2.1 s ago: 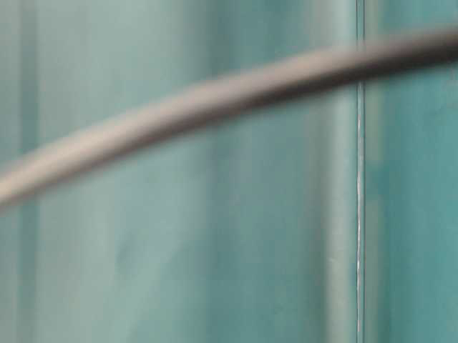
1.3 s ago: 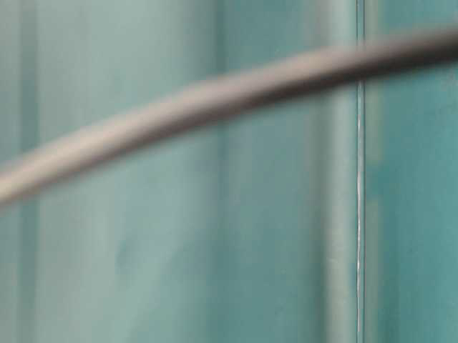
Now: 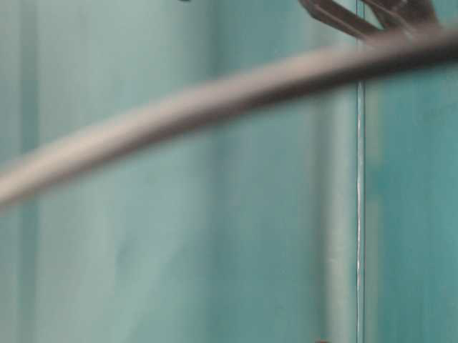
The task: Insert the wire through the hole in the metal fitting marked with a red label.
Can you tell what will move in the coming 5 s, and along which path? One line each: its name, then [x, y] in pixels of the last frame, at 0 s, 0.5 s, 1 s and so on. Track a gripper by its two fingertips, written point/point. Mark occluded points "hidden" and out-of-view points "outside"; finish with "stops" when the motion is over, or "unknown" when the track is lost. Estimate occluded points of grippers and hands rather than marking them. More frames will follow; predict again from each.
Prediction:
thin white wire: hidden hidden hidden hidden hidden hidden hidden [393, 62] [358, 42] [332, 30] hidden
left gripper: outside outside outside [346, 331]/[354, 335] [346, 331]/[354, 335] [345, 330]/[354, 336] [340, 328]/[352, 339] [329, 325]/[344, 339] [294, 323]/[305, 330] [272, 328]/[281, 331] outside

